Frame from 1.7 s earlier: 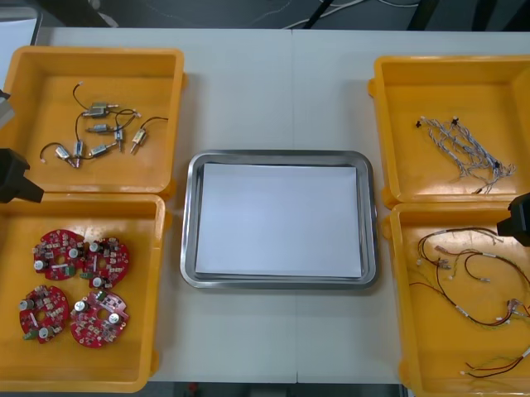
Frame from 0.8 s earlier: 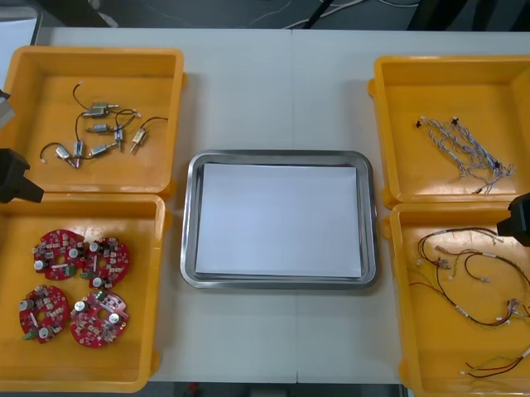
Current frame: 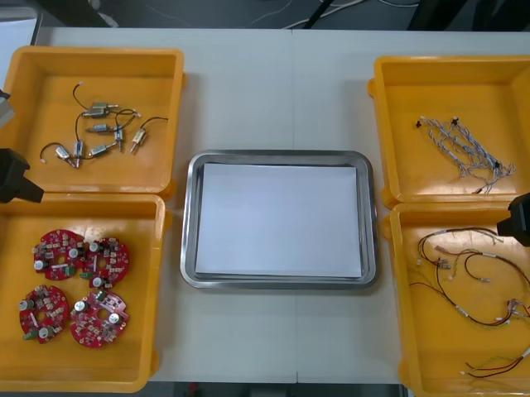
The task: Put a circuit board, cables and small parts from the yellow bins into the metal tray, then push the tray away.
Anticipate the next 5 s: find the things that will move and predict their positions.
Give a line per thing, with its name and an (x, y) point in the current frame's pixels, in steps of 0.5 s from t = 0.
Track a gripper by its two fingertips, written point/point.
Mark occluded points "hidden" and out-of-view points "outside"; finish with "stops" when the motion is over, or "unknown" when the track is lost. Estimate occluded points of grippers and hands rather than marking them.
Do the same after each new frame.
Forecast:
robot's left gripper: (40, 198)/(11, 198) (40, 198)/(11, 198) (40, 198)/(11, 198) (40, 198)/(11, 198) (41, 201)/(12, 201) (39, 202)/(10, 202) (11, 232)/outside outside outside outside outside
robot's right gripper: (500, 232)/outside (500, 232)/outside (500, 232)/outside (500, 232)/outside (500, 232)/outside (495, 241)/(528, 242) (501, 258)/(528, 248) (500, 276)/(525, 261) (486, 288)/(505, 268) (466, 304)/(485, 284) (469, 317)/(489, 298)

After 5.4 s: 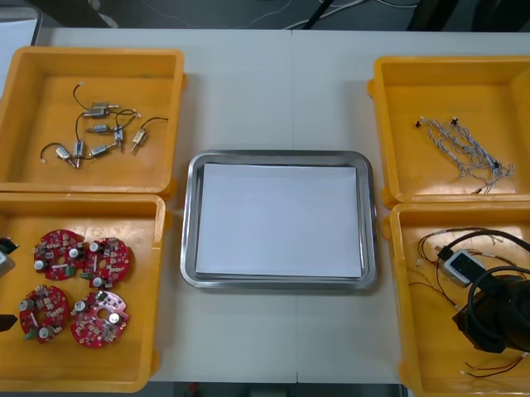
round red circuit board: (44, 313) (44, 313) (44, 313) (44, 313) (44, 313) (44, 313) (44, 313) (44, 313) (40, 310) (23, 295) (6, 279)
red, black and yellow cable: (465, 301) (465, 301) (465, 301) (465, 301) (465, 300) (469, 297) (482, 290) (509, 271) (526, 252) (512, 227) (498, 202)
robot's left gripper: (13, 321)/outside (12, 329)/outside (21, 337)/(3, 317) (23, 343)/(5, 323) (25, 347)/(7, 328) (28, 341)/(10, 321) (34, 342)/(17, 322) (37, 342)/(20, 322) (32, 333)/(27, 327) (31, 331)/(29, 328) outside
robot's right gripper: (456, 320)/(475, 301) (454, 322)/(473, 304) (444, 323)/(463, 306) (445, 319)/(459, 306) (452, 312)/(452, 312) (462, 314)/(463, 314) (481, 304)/(482, 304) (505, 284)/(506, 283) outside outside (508, 212)/(509, 212)

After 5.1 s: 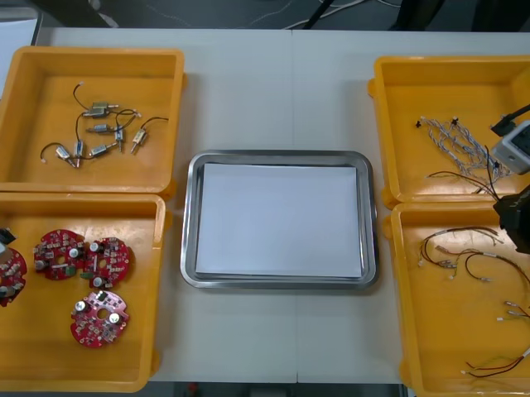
round red circuit board: (2, 276) hidden hidden hidden hidden hidden hidden hidden hidden hidden (229, 242)
red, black and yellow cable: (495, 197) (478, 194) (461, 192) (444, 189) (443, 192) (442, 194) stops
robot's left gripper: outside (16, 237)/(13, 235) (110, 204)/(107, 203) (181, 206)/(178, 206) (214, 240)/(211, 240) (228, 256)/(224, 256) (235, 258)/(232, 257) (235, 262)/(232, 261) (246, 262)/(225, 258) (242, 260)/(215, 255) (249, 211)/(218, 211)
robot's right gripper: (496, 208)/(497, 207) (470, 195)/(471, 194) (451, 187)/(452, 187) (439, 197)/(440, 197) (439, 205)/(440, 204) stops

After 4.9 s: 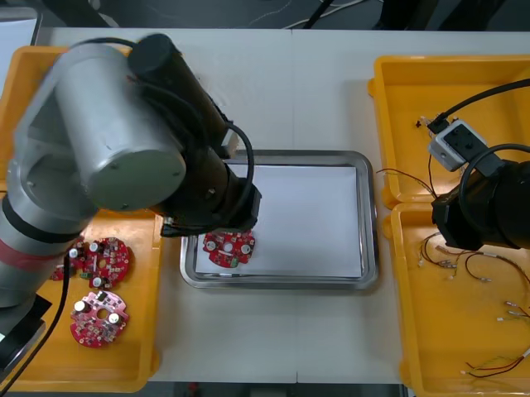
red, black and yellow cable: (441, 197) (441, 197) (441, 203) (397, 227) (346, 238) (321, 235) (319, 243) (314, 248) stops
robot's left gripper: (250, 223)/(220, 222) (173, 164)/(141, 170) (73, 155)/(40, 152) (54, 163)/(23, 166) (40, 157)/(8, 162) (58, 131)/(27, 135) (61, 123)/(31, 128) (38, 128)/(8, 135) (28, 118)/outside (48, 122)/(26, 139) (46, 134)/(24, 151)
robot's right gripper: (436, 206)/(437, 205) (436, 206)/(437, 206) (437, 210)/(438, 210) (395, 236)/(395, 235) (347, 244)/(348, 243) (321, 244)/(322, 243) (323, 250)/(324, 250) (322, 260)/(322, 258) (320, 266)/(322, 239) (330, 251)/(334, 223) (332, 210)/(343, 184)

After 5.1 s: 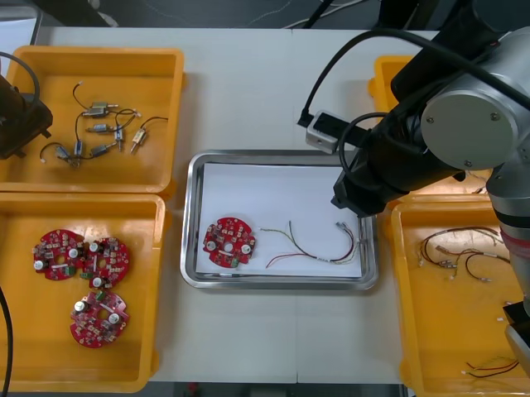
robot's left gripper: (45, 135)/(24, 153) (50, 148)/(29, 165) (57, 131)/(36, 148) (68, 130)/(45, 144) (61, 136)/(38, 150) (63, 142)/(40, 156) (68, 147)/(46, 161) (68, 151)/(46, 165) (69, 151)/(47, 165) (62, 156)/(55, 160) (61, 158)/(55, 162)
robot's right gripper: (335, 204)/(348, 180) (358, 172)/(381, 157) (407, 160)/(436, 156) (462, 145)/(493, 146) (487, 161)/(517, 161) (482, 170)/(511, 170) (459, 151)/(485, 147) (451, 144)/(476, 140) (450, 141)/(475, 138) (443, 155)/(466, 149) (437, 165)/(460, 159)

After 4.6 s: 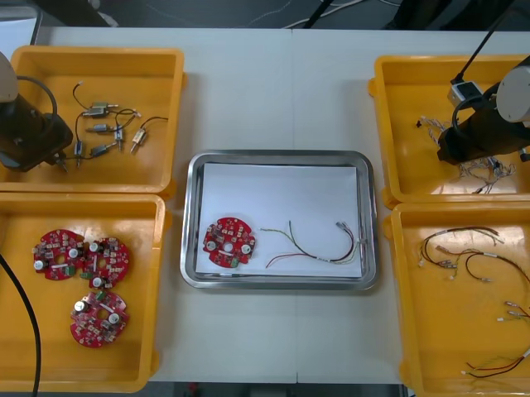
small silver motor with wire: (57, 156) (51, 153) (46, 151) hidden hidden hidden hidden hidden hidden hidden hidden
grey twisted cable: (462, 149) (462, 149) (463, 149) (466, 149) (470, 148) (479, 136) (485, 125) (490, 109) (498, 91) (500, 88) (501, 98)
robot's left gripper: (61, 156)/(56, 160) (60, 162)/(55, 165) (50, 146)/(43, 150) (65, 96)/(58, 100) (136, 114)/(128, 115) (189, 162)/(182, 162) (210, 188)/(203, 188) (221, 191)/(214, 191) (226, 197)/(219, 196) stops
robot's right gripper: (440, 157)/(463, 151) (437, 165)/(460, 160) (441, 160)/(449, 158) (449, 158)/(450, 158) (459, 150)/(460, 150) (470, 137)/(471, 137) (478, 124)/(479, 124) (482, 111)/(483, 111) (494, 86)/(495, 85) (495, 83)/(496, 82) (497, 93)/(498, 93)

